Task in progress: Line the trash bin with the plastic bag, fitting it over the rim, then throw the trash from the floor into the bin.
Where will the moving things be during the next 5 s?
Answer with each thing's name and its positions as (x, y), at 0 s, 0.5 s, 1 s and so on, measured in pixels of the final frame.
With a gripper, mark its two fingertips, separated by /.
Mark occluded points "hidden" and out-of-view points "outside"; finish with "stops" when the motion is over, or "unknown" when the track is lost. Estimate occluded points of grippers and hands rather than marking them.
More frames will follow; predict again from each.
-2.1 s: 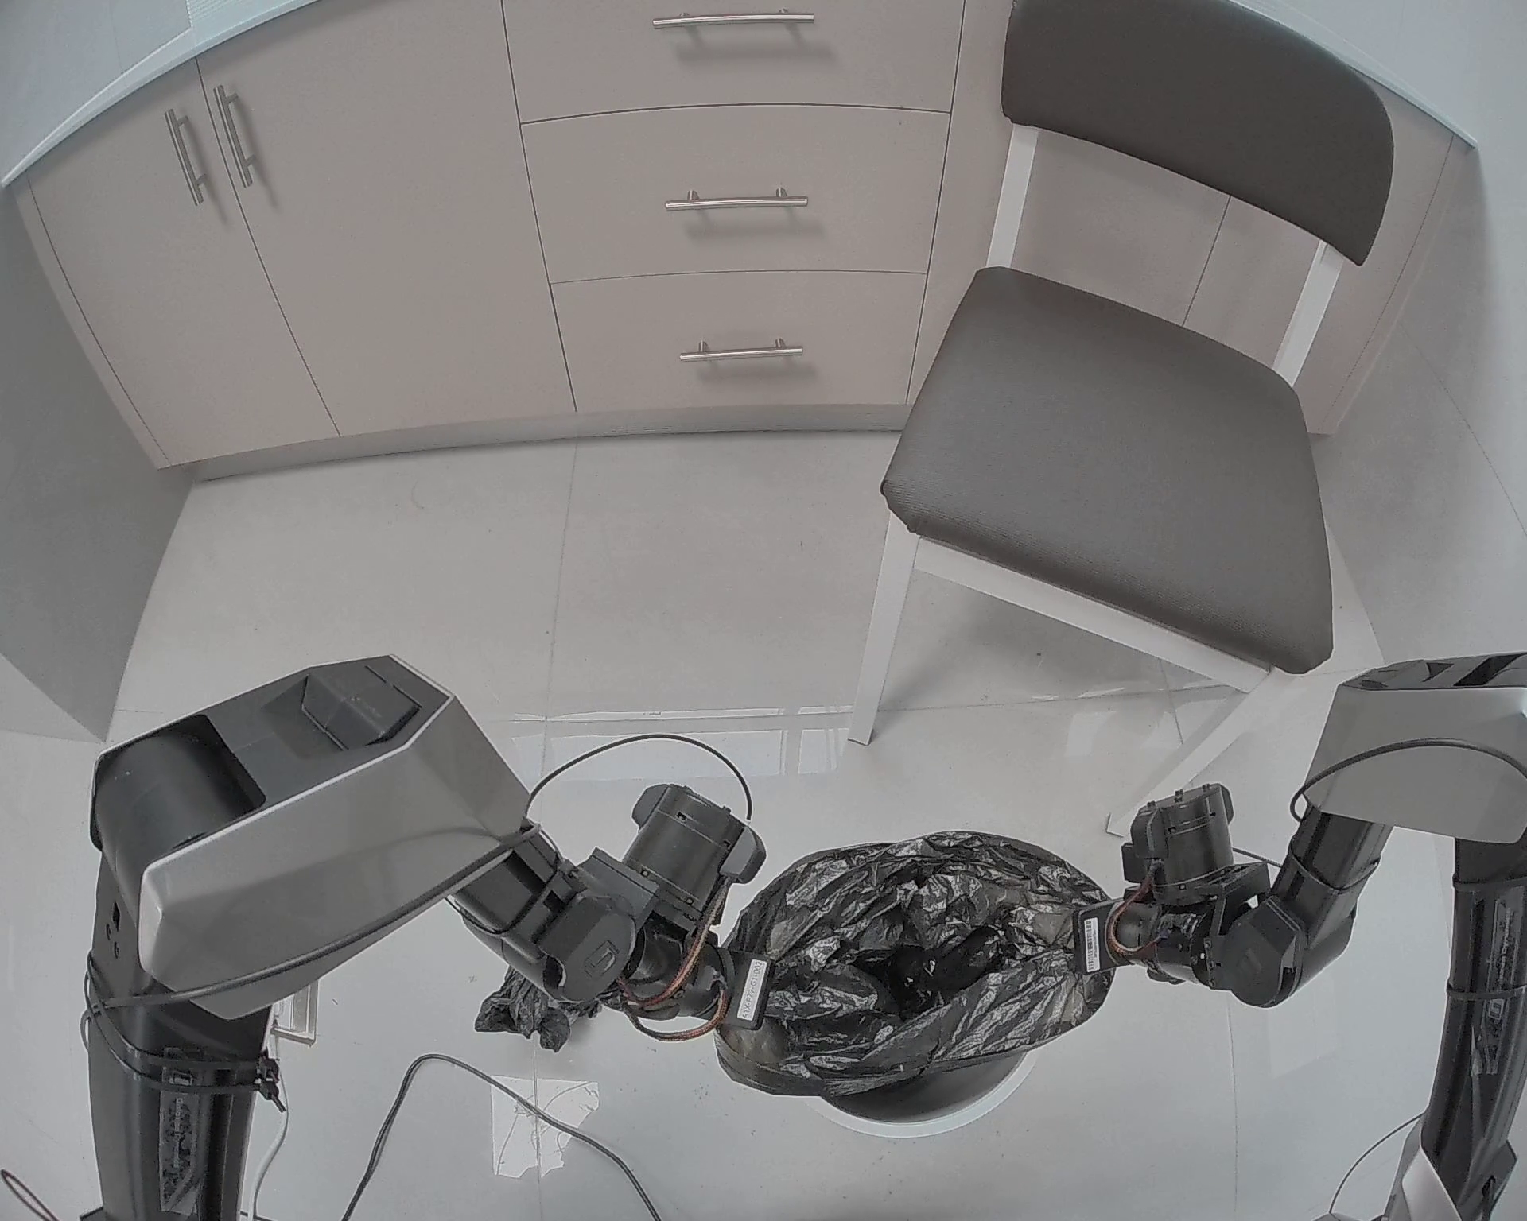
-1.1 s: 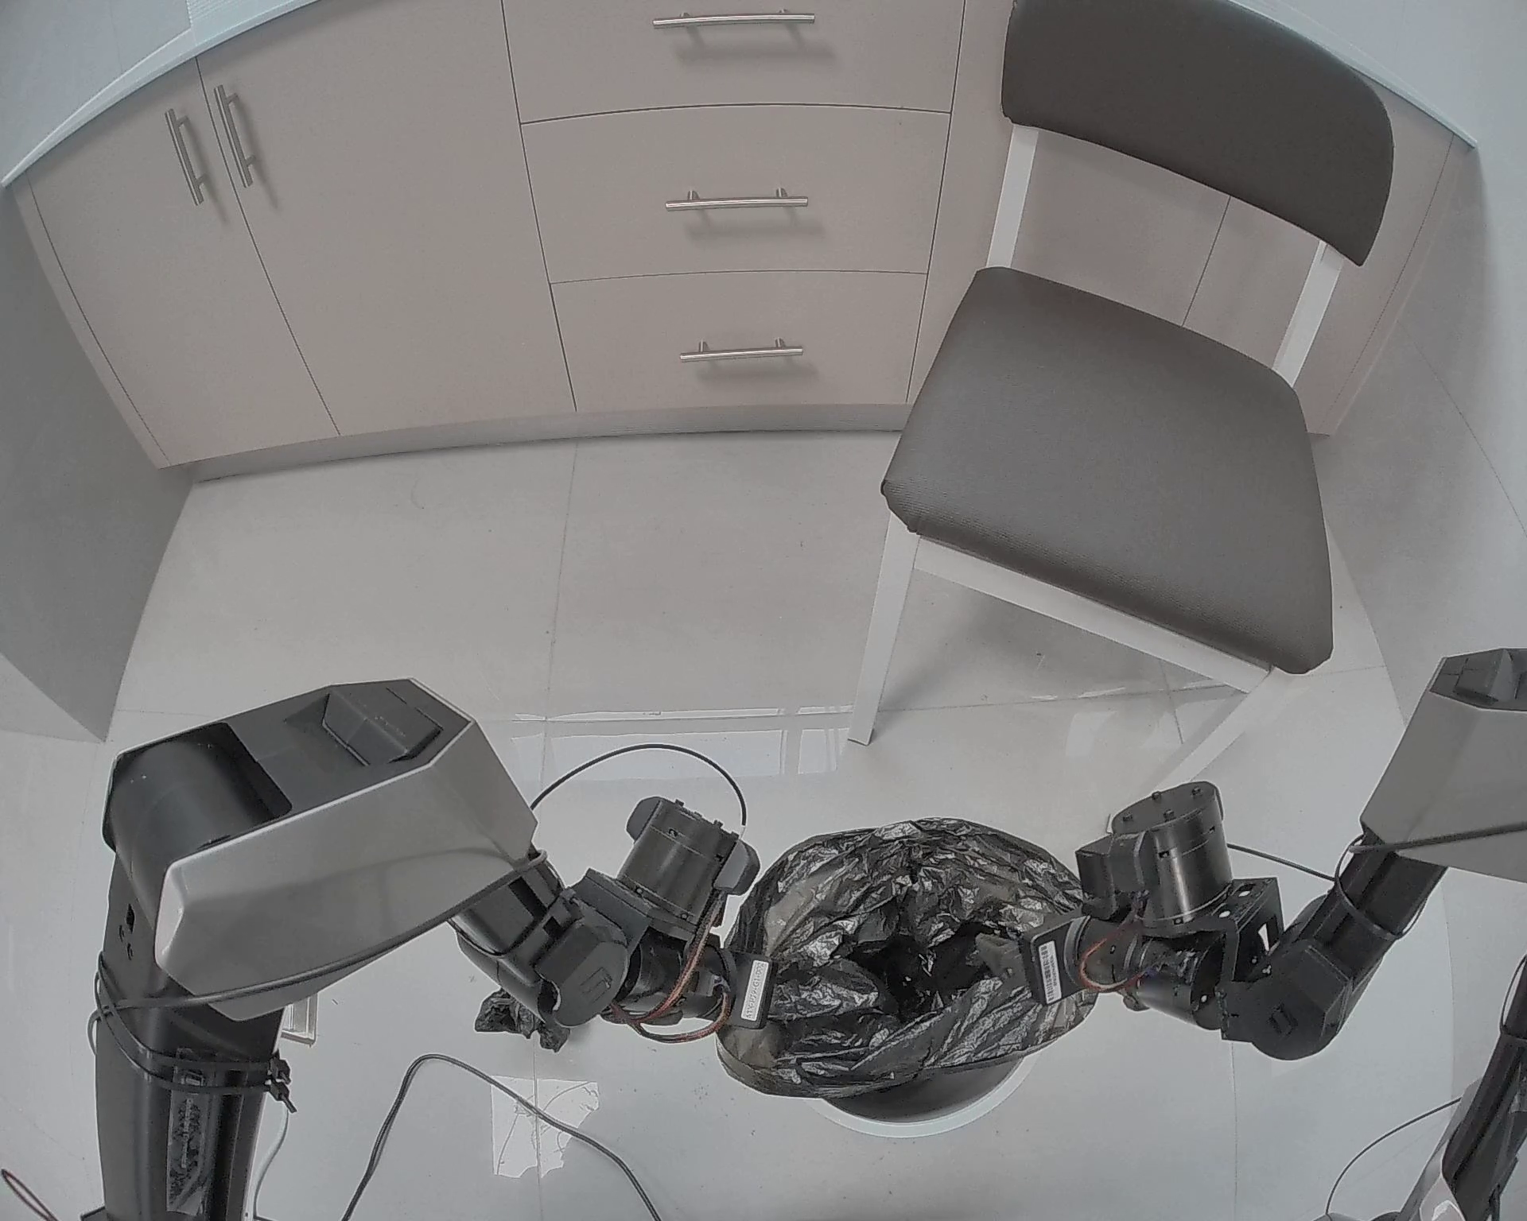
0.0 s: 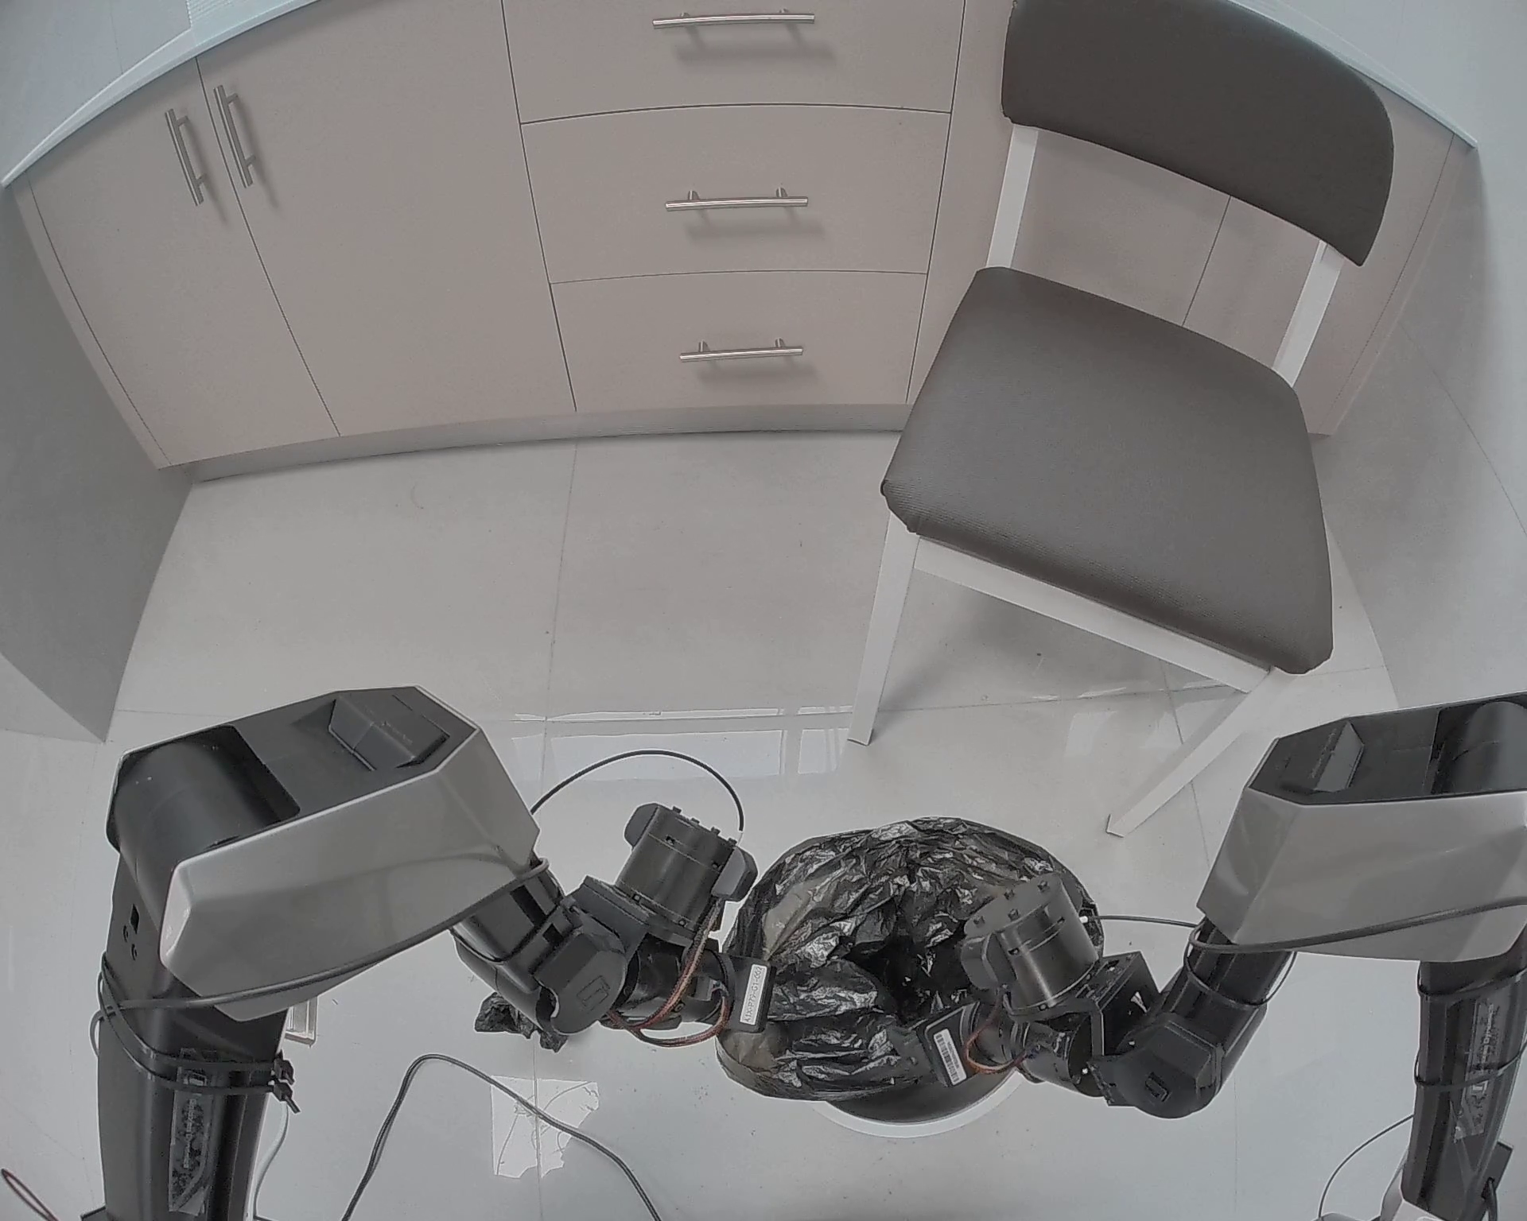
black plastic bag: (909, 961) (904, 971) (904, 978) (904, 979) (904, 980) (903, 979) (902, 978) (901, 980) (900, 983) (890, 995) (880, 1002)
robot's right gripper: (896, 1024)/(1000, 966) (905, 1095)/(1010, 1036) (905, 1124)/(1011, 1066) (917, 1161)/(1021, 1099) (913, 1163)/(1017, 1093) (804, 1124)/(911, 1041) (748, 1115)/(851, 1035) (752, 1171)/(851, 1094) (737, 1214)/(831, 1135) outside/(814, 1165) outside/(809, 1186)

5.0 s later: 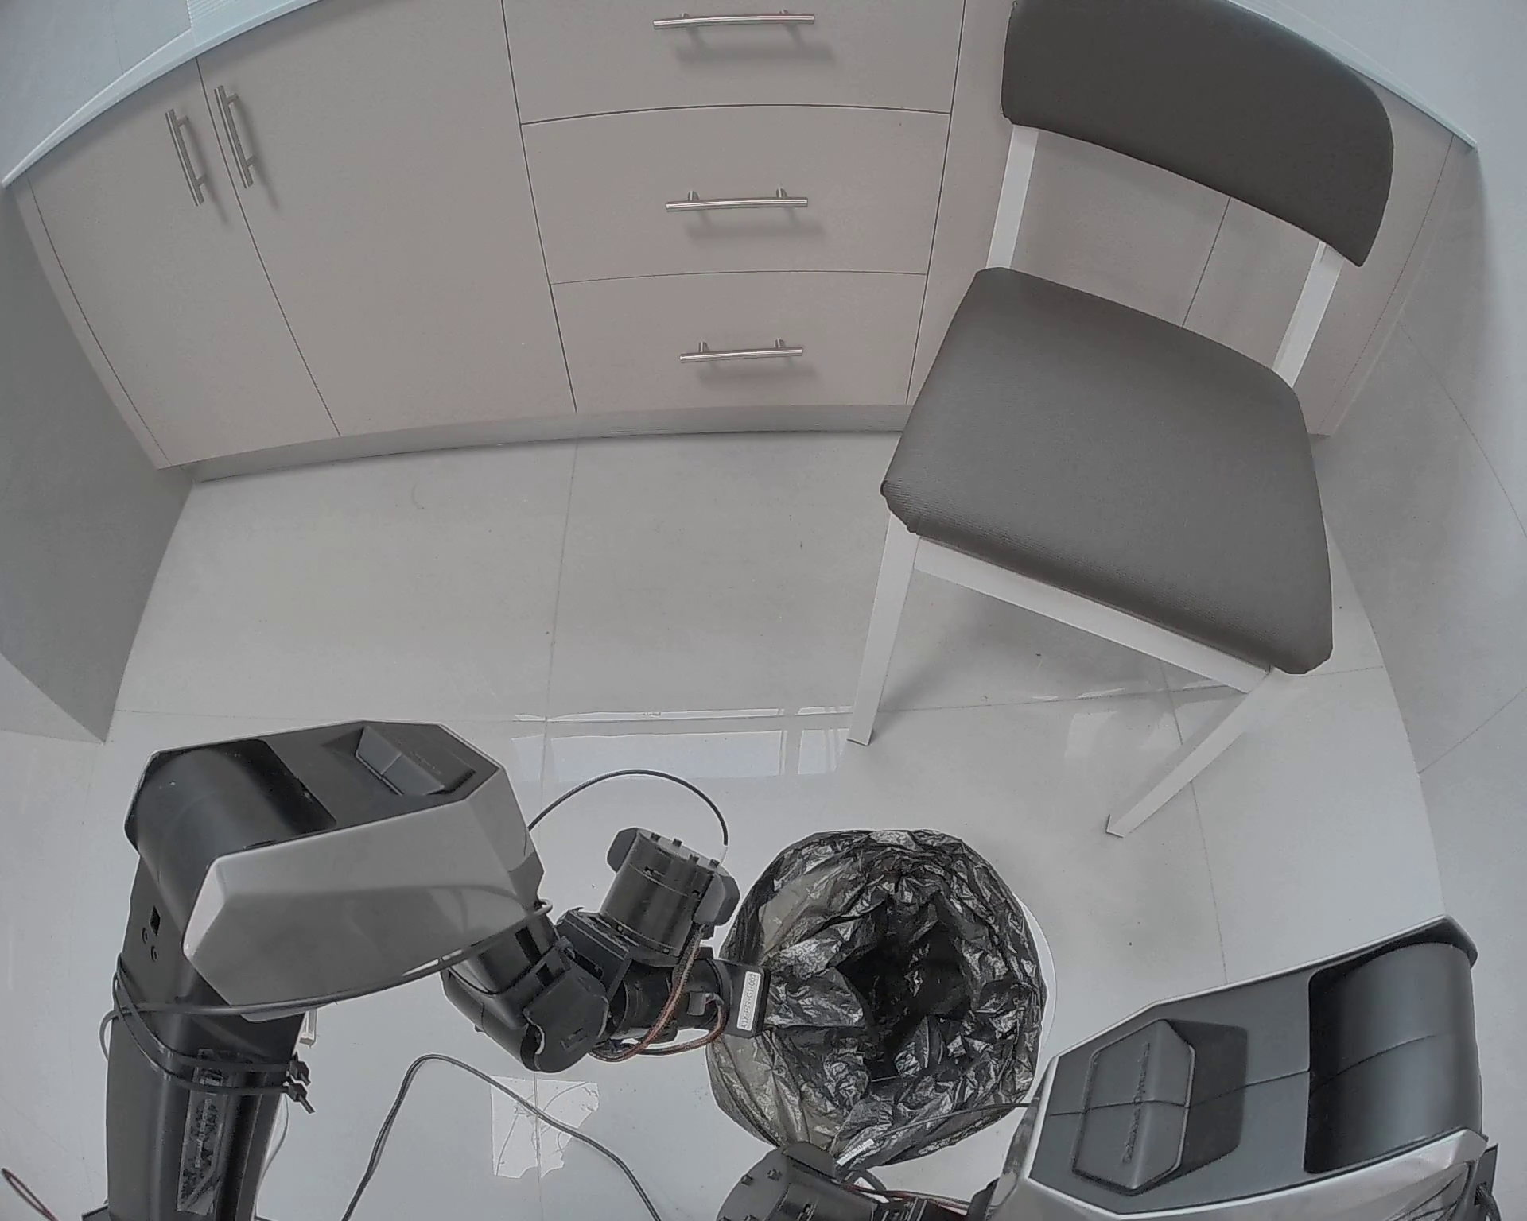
black plastic bag: (880, 1002) (880, 1002) (880, 1002) (880, 1002) (878, 1002) (879, 1002) (884, 1001) (901, 998) (918, 994) (929, 991) (931, 990)
robot's left gripper: (741, 986)/(745, 987) (740, 987)/(745, 988) (741, 985)/(746, 986) (743, 986)/(747, 987) (737, 989)/(742, 990) (741, 984)/(746, 985) (741, 977)/(746, 978) (731, 966)/(769, 970) (698, 953)/(808, 965) stops
robot's right gripper: outside/(809, 1186) outside/(793, 1212) (776, 1058)/(890, 986) (886, 890)/(1001, 853) (954, 905)/(1059, 868) (996, 893)/(1101, 857) (1021, 892)/(1127, 857) (1026, 894)/(1132, 859) (1027, 893)/(1134, 859) (1055, 872)/(1160, 843) (1057, 879)/(1160, 850)

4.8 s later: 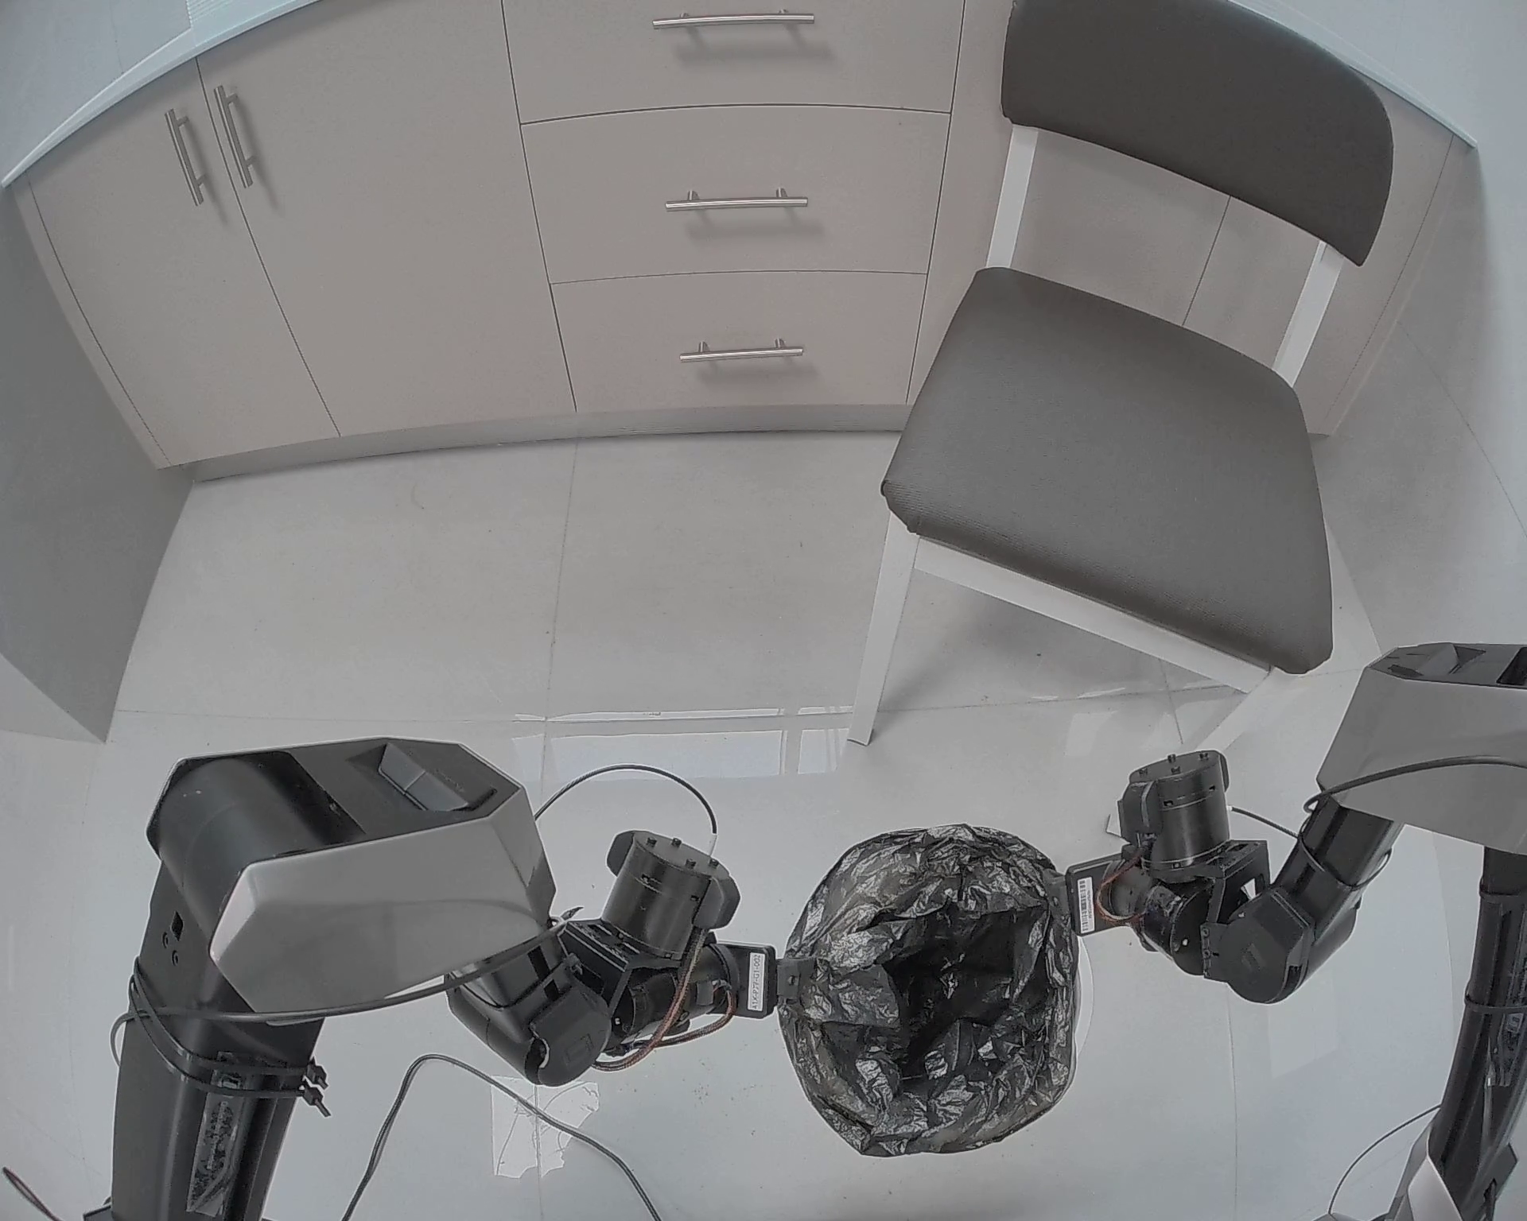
robot's right gripper: (1054, 870)/(1158, 842) (1068, 878)/(1171, 850) (1087, 867)/(1189, 841) (1104, 865)/(1203, 844) (1097, 872)/(1192, 854) (1093, 884)/(1185, 867) (1081, 878)/(1171, 863) (1082, 826)/(1176, 819) (996, 888)/(1100, 862) (998, 891)/(1096, 871) (1010, 888)/(1110, 867)

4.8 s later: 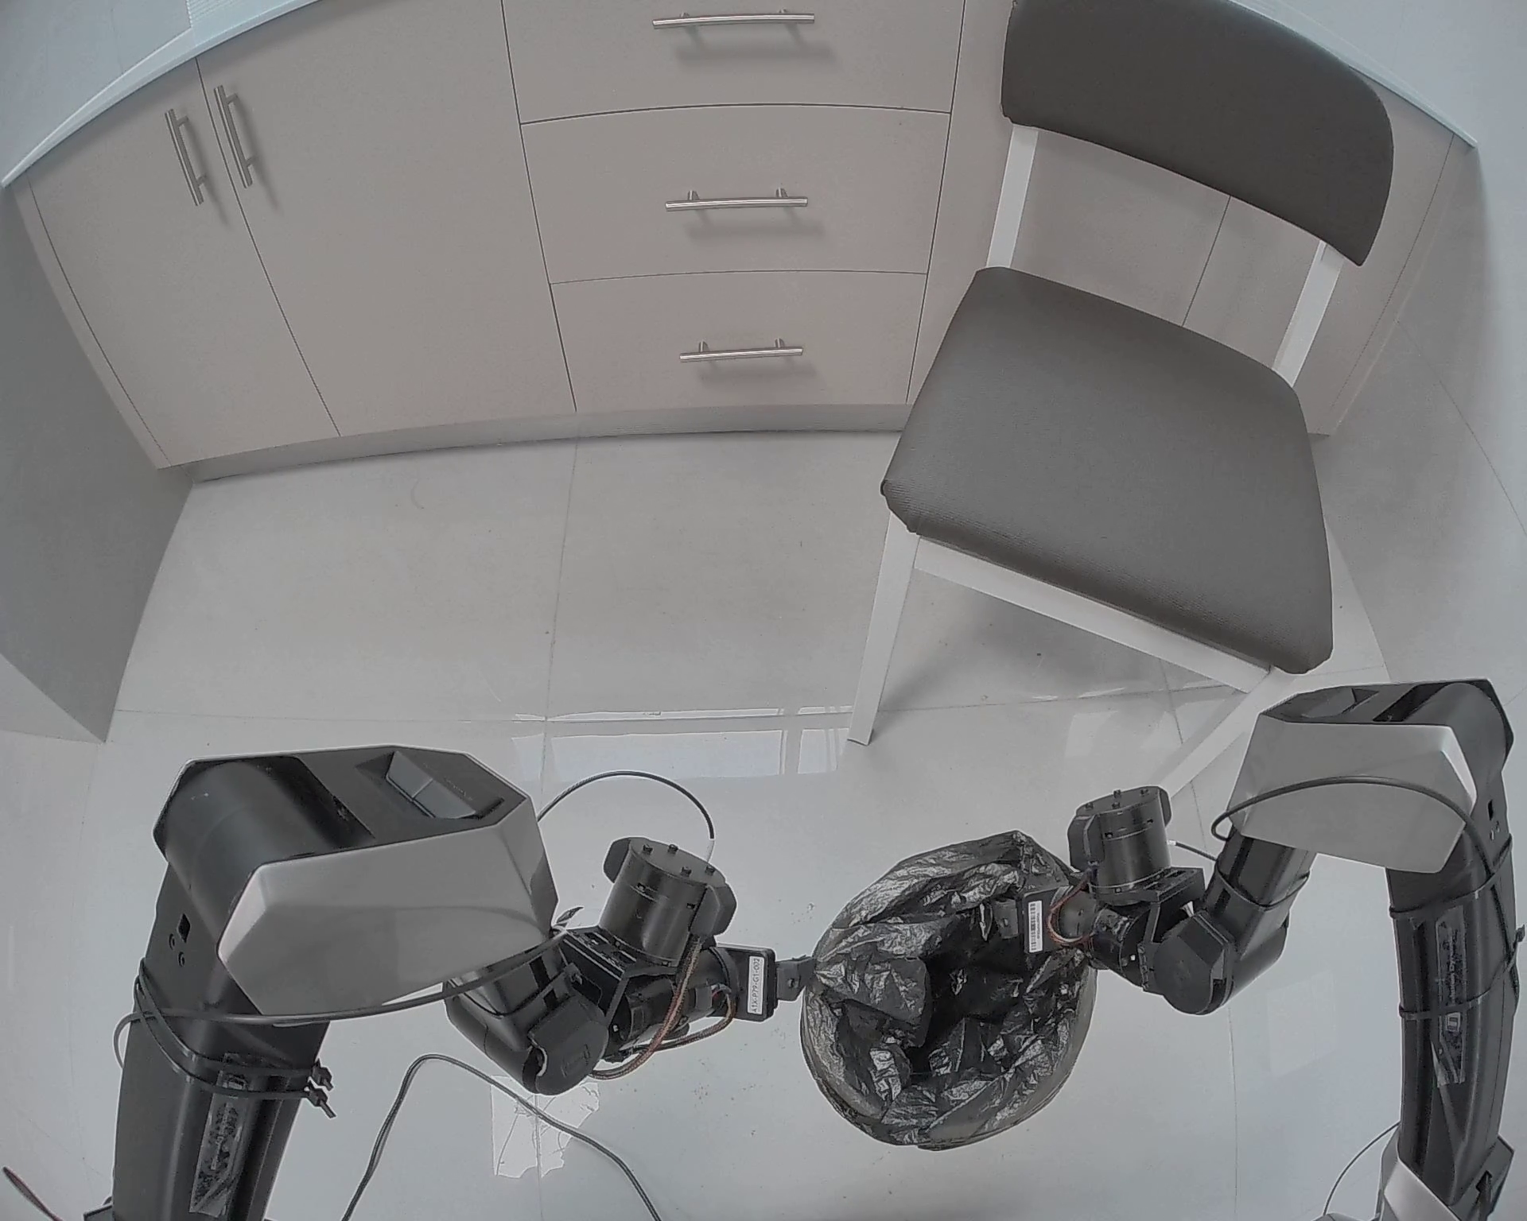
robot's left gripper: (699, 955)/(808, 968) (699, 955)/(808, 968) (699, 955)/(808, 967) (699, 955)/(808, 967) (699, 955)/(808, 968) (698, 957)/(807, 969) (696, 953)/(804, 962) (657, 928)/(767, 933) (544, 791)/(648, 801) (553, 658)/(651, 661) (565, 890)/(650, 909)
robot's right gripper: (1002, 897)/(1099, 876) (1028, 859)/(1132, 839) (1020, 842)/(1124, 825) (1013, 889)/(1112, 870) (1014, 919)/(1112, 897) (1012, 850)/(1116, 842) (957, 821)/(1041, 840) (982, 796)/(1051, 820) stops

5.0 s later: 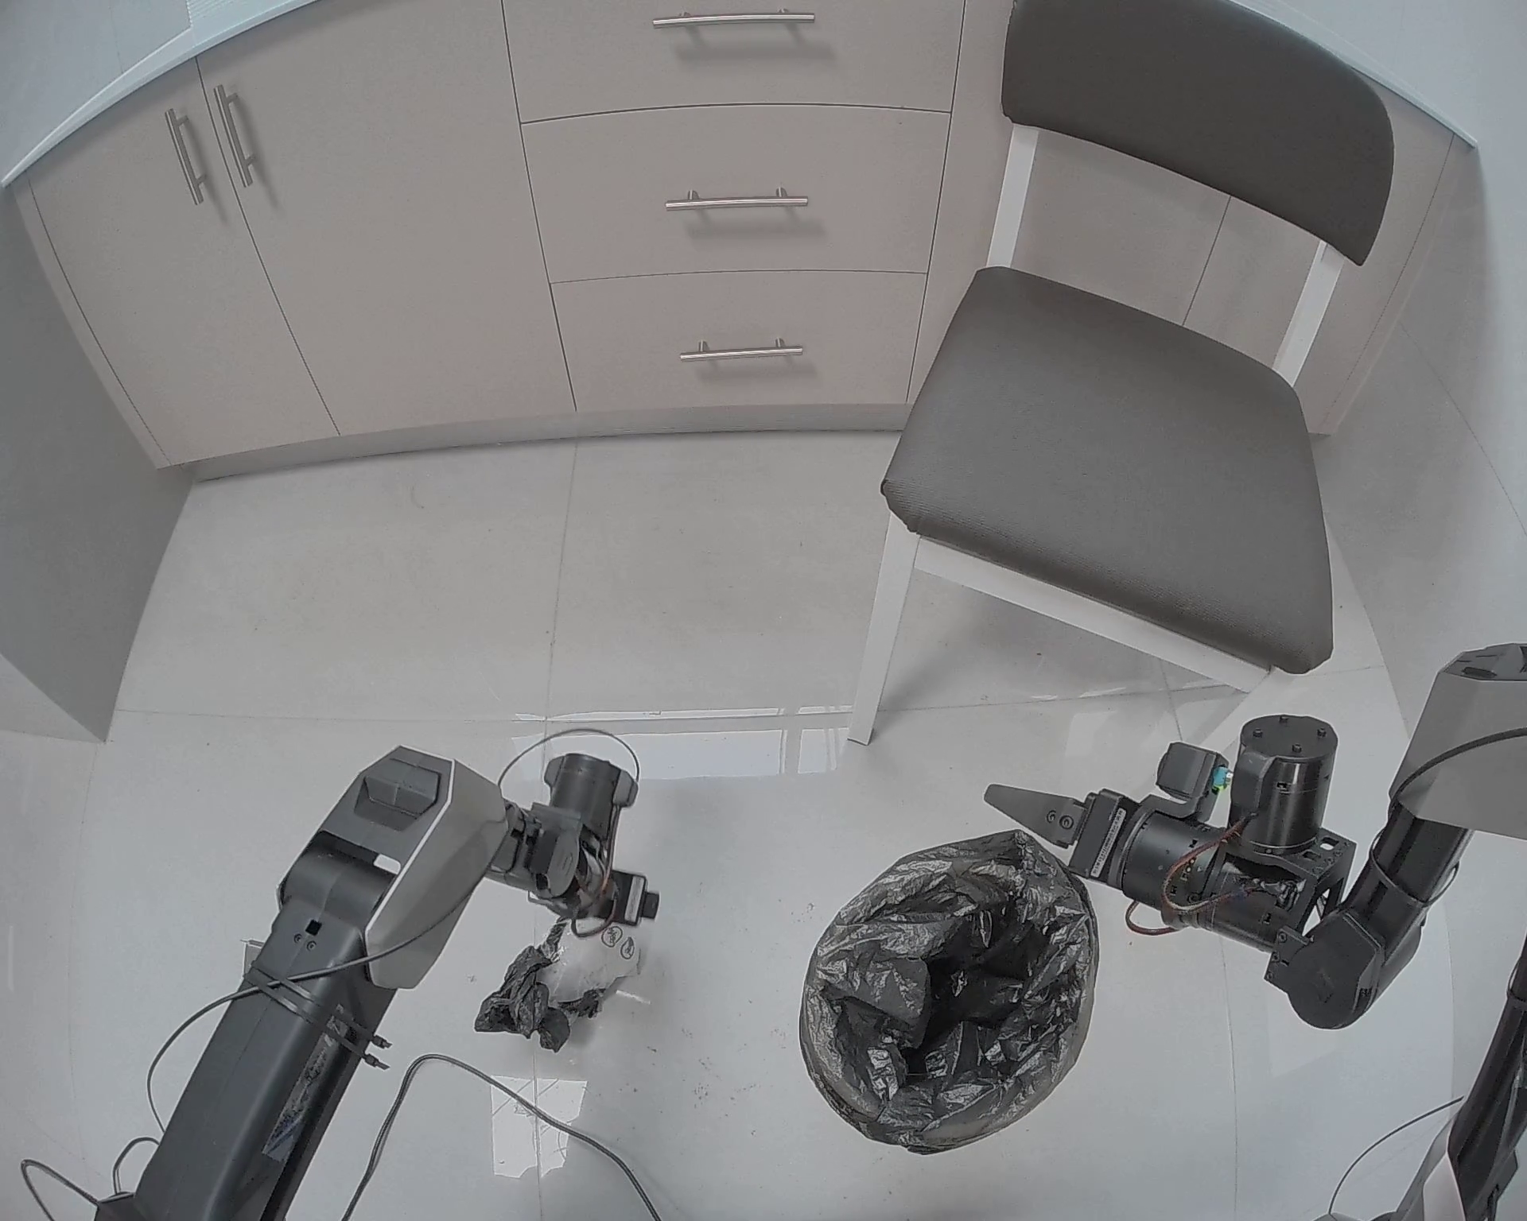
crumpled black and white wrapper: (563, 973) (575, 999) (582, 1009) (556, 1052) (524, 1038) (618, 1023) (744, 1011) (870, 999) (939, 1015) (937, 1018) (914, 1013)
robot's left gripper: (565, 890)/(650, 909) (560, 958)/(645, 980) (585, 975)/(610, 981) (581, 1019)/(589, 1022) (552, 1018)/(562, 1022) (594, 998)/(607, 995) (750, 906)/(761, 898) (840, 931)/(853, 927) (928, 949)/(941, 947) (936, 952)/(955, 950) (886, 949)/(1020, 936)
robot's right gripper: (993, 790)/(1061, 818) (994, 793)/(1062, 821) (995, 792)/(1063, 821) (995, 792)/(1063, 820) (1003, 783)/(1070, 812) (1004, 779)/(1072, 808) (1012, 766)/(1078, 796) (1030, 735)/(1094, 766) (1048, 708)/(1110, 740) stops

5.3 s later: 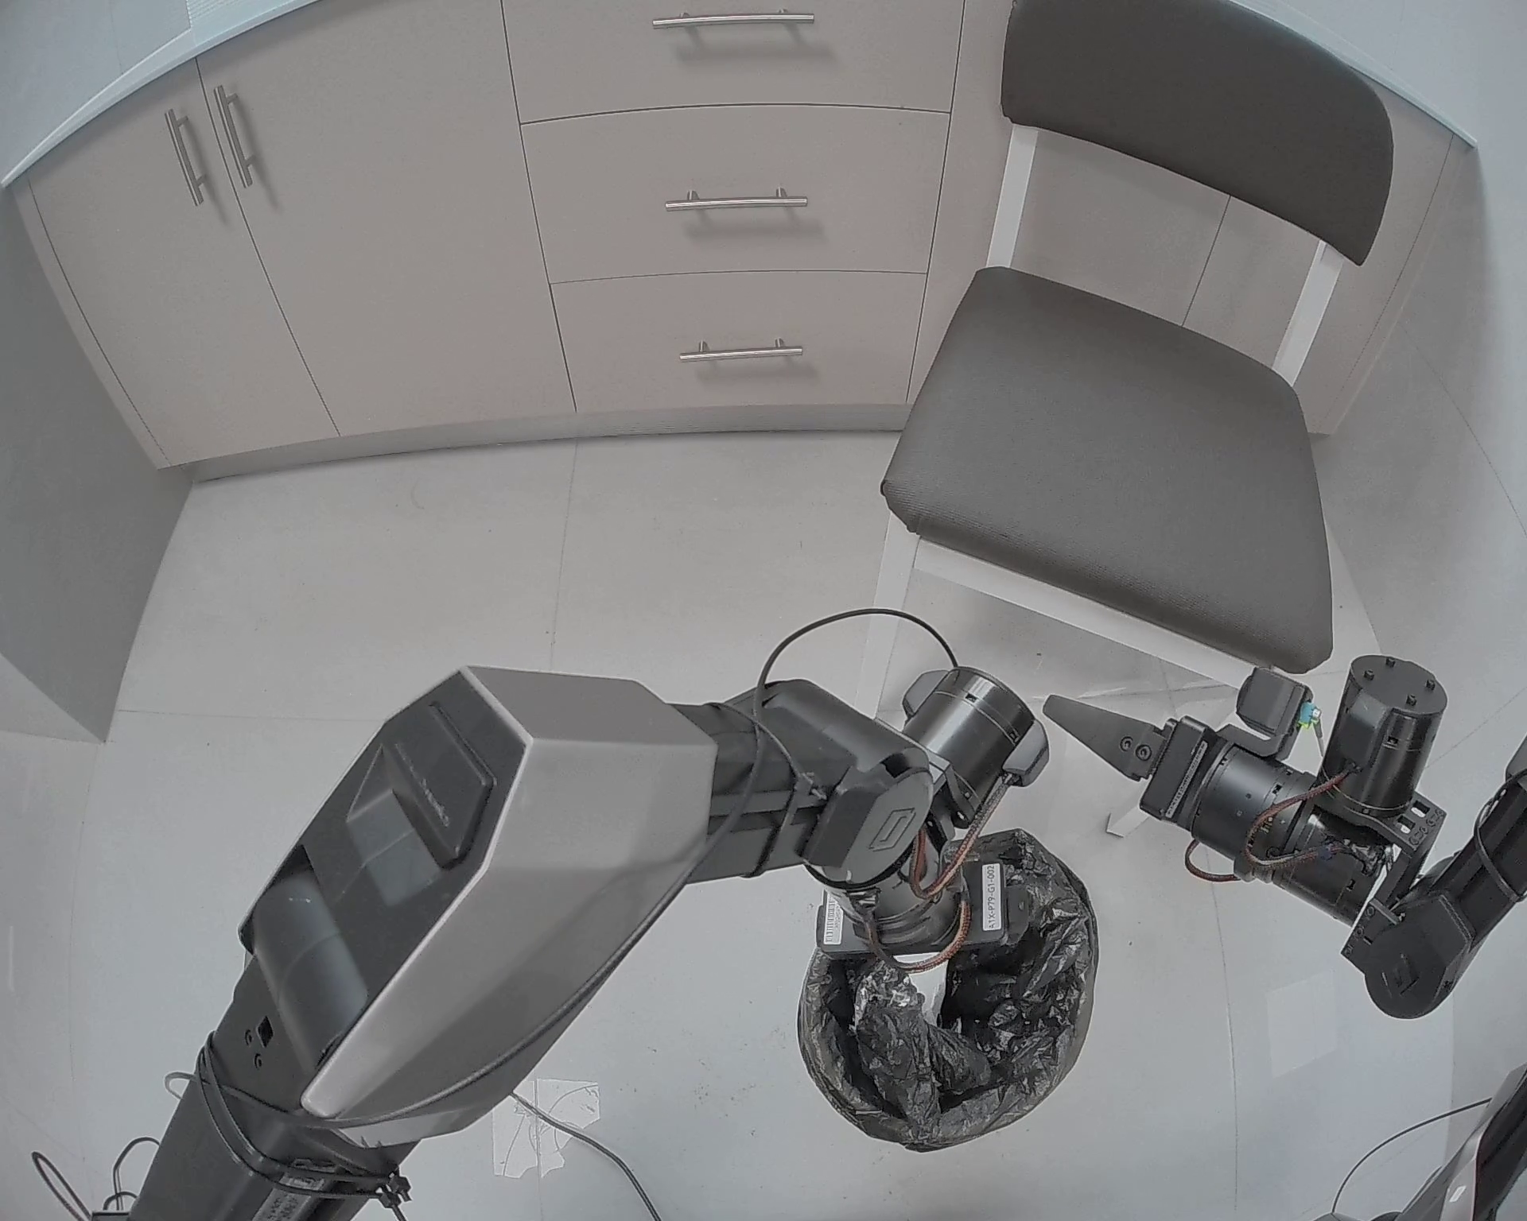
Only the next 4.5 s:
robot's left gripper: (875, 952)/(1010, 940) (738, 981)/(888, 990) (400, 914)/(588, 940) (121, 796)/(242, 712) (98, 787)/(198, 673) (123, 802)/(224, 694) (159, 822)/(264, 723) (188, 838)/(297, 746) (198, 843)/(309, 752) (143, 803)/(252, 695)
robot's right gripper: (1053, 702)/(1114, 732) (1042, 722)/(1108, 747) (1034, 754)/(1088, 771) (1021, 852)/(1023, 852) (971, 889)/(974, 889) (944, 947)/(947, 947) (933, 930)/(936, 930) (940, 938)/(942, 937) (959, 901)/(962, 901) (1066, 788)/(1069, 788)

